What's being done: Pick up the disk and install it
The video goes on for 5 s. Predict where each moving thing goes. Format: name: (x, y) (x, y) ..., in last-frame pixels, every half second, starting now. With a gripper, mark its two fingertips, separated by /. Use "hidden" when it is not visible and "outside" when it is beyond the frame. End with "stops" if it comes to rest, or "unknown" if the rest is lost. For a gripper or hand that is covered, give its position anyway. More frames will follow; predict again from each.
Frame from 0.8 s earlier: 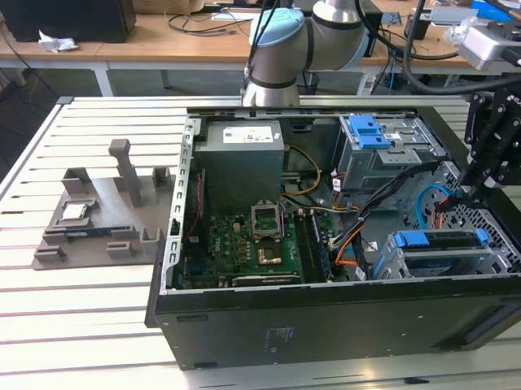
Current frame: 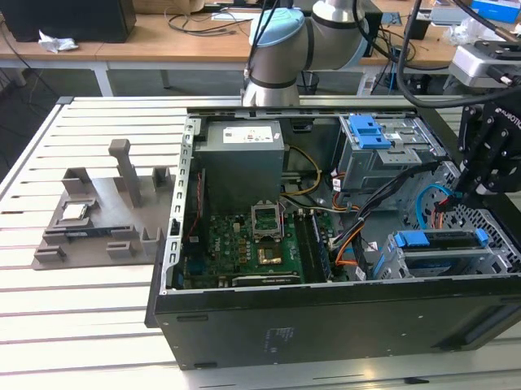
black SATA power connector: (448, 205) (448, 204) (449, 203) (451, 204) (454, 207) (463, 214) (463, 221) (460, 228) (457, 228) stops
black robot gripper: (452, 194)/(462, 207) (454, 196)/(461, 206) (455, 198)/(460, 205) (457, 201)/(460, 207) (458, 206)/(461, 211) (460, 215)/(464, 221) (458, 223)/(462, 229) (455, 230)/(459, 236) (452, 230)/(456, 236) stops

